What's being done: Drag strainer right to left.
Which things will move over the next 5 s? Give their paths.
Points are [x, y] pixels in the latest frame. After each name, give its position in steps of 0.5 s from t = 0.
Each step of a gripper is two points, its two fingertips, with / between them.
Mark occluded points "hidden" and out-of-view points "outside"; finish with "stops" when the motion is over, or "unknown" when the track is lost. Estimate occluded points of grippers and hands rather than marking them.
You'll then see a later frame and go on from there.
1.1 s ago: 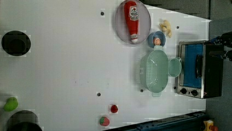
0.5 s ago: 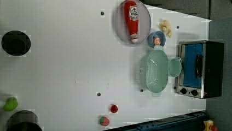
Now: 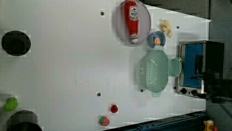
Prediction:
green oval strainer: [153, 71] [153, 71] [153, 71] [152, 70] [149, 70] [143, 69] [135, 69] [124, 69] [112, 67] [100, 67] [90, 71]
black robot gripper: [190, 78]/[194, 94] [157, 72]/[163, 87] [149, 63]/[151, 78] [146, 65]/[146, 80] [142, 64]/[142, 79] [134, 62]/[134, 78] [126, 62]/[126, 78] [114, 62]/[114, 80] [100, 60]/[101, 78] [87, 60]/[89, 78] [79, 63]/[80, 82]

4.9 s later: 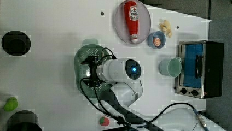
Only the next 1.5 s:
green oval strainer: [91, 71] [85, 71] [94, 70] [94, 70]
black robot gripper: [81, 63]/[83, 81] [72, 64]/[74, 82] [83, 64]/[87, 83] [114, 50]/[122, 70]

